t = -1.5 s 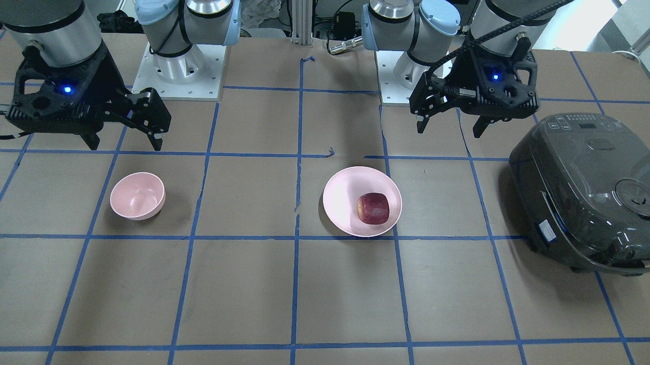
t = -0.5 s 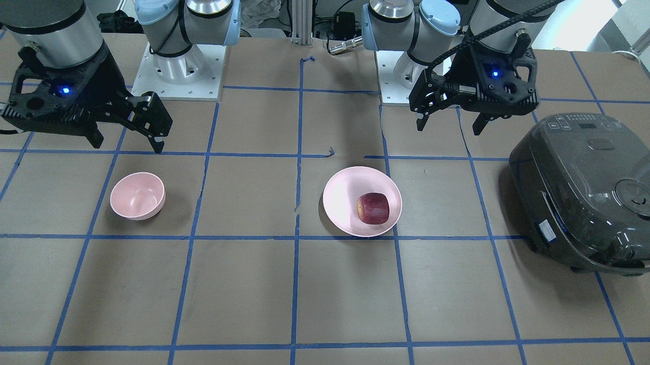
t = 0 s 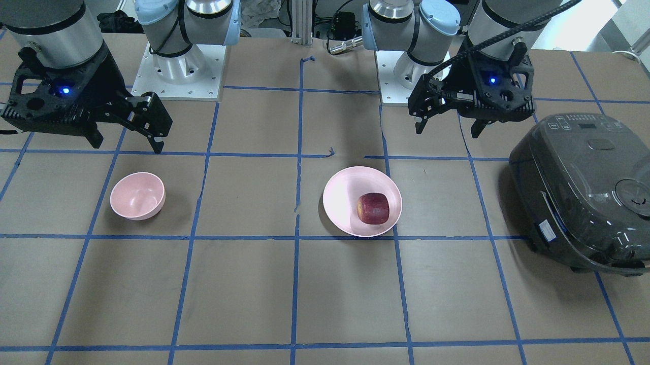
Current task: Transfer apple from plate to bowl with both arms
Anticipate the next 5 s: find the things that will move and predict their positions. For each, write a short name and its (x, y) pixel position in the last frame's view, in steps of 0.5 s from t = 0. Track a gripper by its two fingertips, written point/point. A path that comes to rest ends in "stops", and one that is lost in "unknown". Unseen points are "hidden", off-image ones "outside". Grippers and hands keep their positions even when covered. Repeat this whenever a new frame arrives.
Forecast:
small pink bowl: (137, 196) (137, 196) (137, 196) (137, 196) (137, 196) (137, 196) (137, 196) (137, 196) (139, 197) (166, 208) (192, 220)
robot's left gripper: (471, 134)/(420, 131) (471, 134)/(421, 131) (471, 134)/(421, 130) (471, 135)/(420, 132) (471, 136)/(420, 133) (469, 139)/(419, 136) (438, 184)/(393, 181) (403, 212)/(365, 210) (393, 215)/(357, 214) (388, 209)/(355, 208) (383, 212)/(358, 211)
robot's right gripper: (159, 149)/(103, 144) (157, 150)/(101, 145) (158, 149)/(102, 144) (142, 152)/(87, 146) (71, 172)/(20, 166) (78, 186)/(33, 183) (123, 206)/(86, 204) (133, 205)/(99, 203) (124, 206)/(111, 206) (119, 206)/(117, 206) (163, 219)/(162, 219)

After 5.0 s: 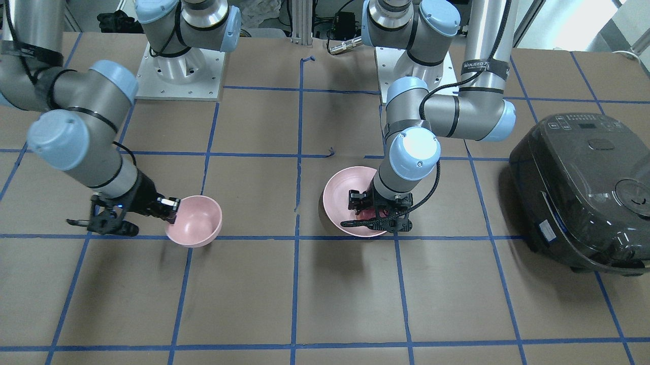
dark red apple: (373, 208) (358, 210) (341, 211) (309, 205) (298, 199) (267, 199) (244, 201) (245, 205) stops
small pink bowl: (194, 221) (224, 210) (251, 201) stops
robot's left gripper: (383, 212)/(358, 211) (380, 216)/(354, 215) (354, 211)/(328, 210) (324, 203)/(296, 200) (307, 196)/(280, 193) (270, 192)/(242, 188) (257, 202)/(230, 198) (263, 202)/(226, 195) (301, 208)/(261, 201) (382, 186)/(340, 181) (452, 136)/(404, 135)
robot's right gripper: (172, 219)/(170, 219) (225, 206)/(224, 206) (231, 198)/(230, 198) (227, 203)/(209, 201) (160, 214)/(120, 208) (126, 192)/(81, 186) (86, 129)/(30, 121) (133, 124)/(78, 119) (182, 146)/(130, 137) (186, 154)/(132, 150) (185, 155)/(129, 156)

